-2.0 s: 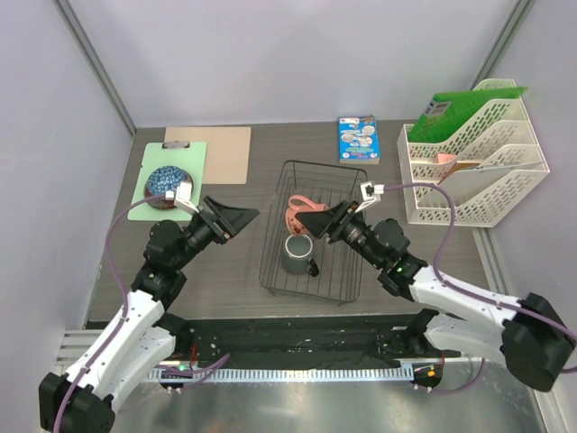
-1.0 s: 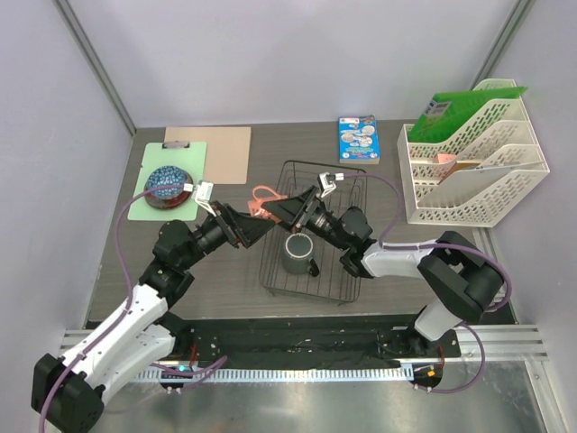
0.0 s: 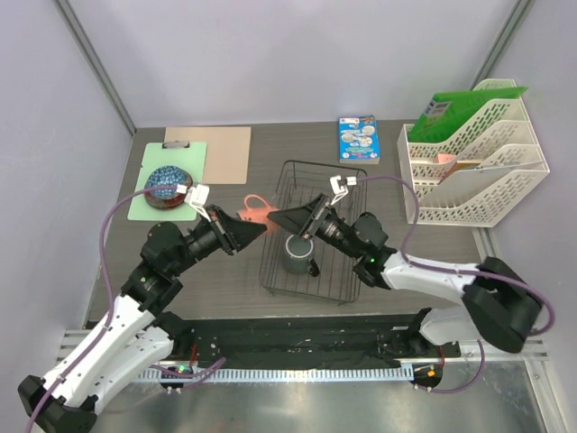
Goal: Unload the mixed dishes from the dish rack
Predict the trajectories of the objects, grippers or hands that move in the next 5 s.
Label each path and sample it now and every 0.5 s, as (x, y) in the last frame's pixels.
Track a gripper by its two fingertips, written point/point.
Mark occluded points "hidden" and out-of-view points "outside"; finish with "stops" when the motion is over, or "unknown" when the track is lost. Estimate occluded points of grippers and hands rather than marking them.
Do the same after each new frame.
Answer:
pink mug: (257, 215) (210, 218) (158, 216) (143, 236) stops
robot's left gripper: (262, 223)/(264, 223) (213, 208)/(217, 207) (166, 210)/(168, 208) (151, 230)/(153, 228) (148, 233)/(157, 225) (132, 221)/(152, 199) (171, 208)/(199, 187) (191, 229)/(219, 211) (193, 233)/(221, 216) (194, 235)/(222, 218) (194, 237)/(222, 221)
robot's right gripper: (270, 212)/(275, 213) (317, 192)/(343, 194) (318, 213)/(345, 215) (314, 222)/(340, 223) (314, 224)/(340, 225) (314, 225)/(341, 226) (311, 232)/(339, 223) (317, 269)/(337, 250) (298, 281)/(316, 262) (302, 279)/(314, 266) (307, 271)/(310, 268)

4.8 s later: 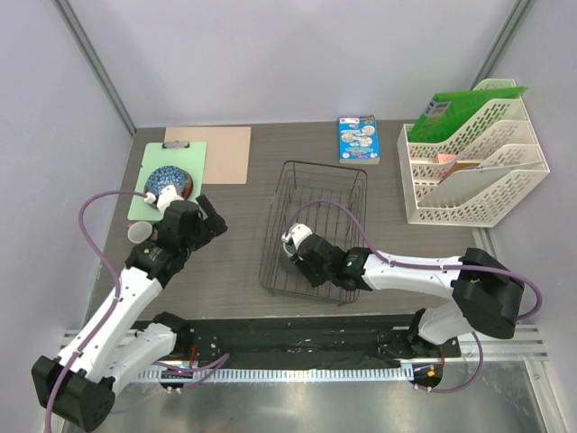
dark grey mug: (296, 253) (302, 244) (308, 217) (306, 205) (289, 211) (272, 217) (254, 214) (226, 211) (193, 214) (195, 218) (195, 218)
robot's left gripper: (194, 236)/(222, 219) (194, 238)/(221, 222) (200, 230)/(227, 214) (232, 214)/(245, 206) (250, 210)/(260, 206) (255, 207)/(261, 207) (266, 214)/(266, 214) (229, 195)/(231, 194) (201, 208)/(203, 208) (208, 213)/(210, 212) (202, 218)/(215, 211)
robot's right gripper: (306, 274)/(312, 267) (313, 271)/(317, 268) (315, 236)/(319, 233) (298, 229)/(300, 228) (282, 237)/(282, 236) (266, 243)/(266, 242) (259, 244)/(260, 242) (285, 237)/(308, 232) (306, 243)/(333, 239) (312, 249)/(339, 244) (312, 249)/(340, 245)

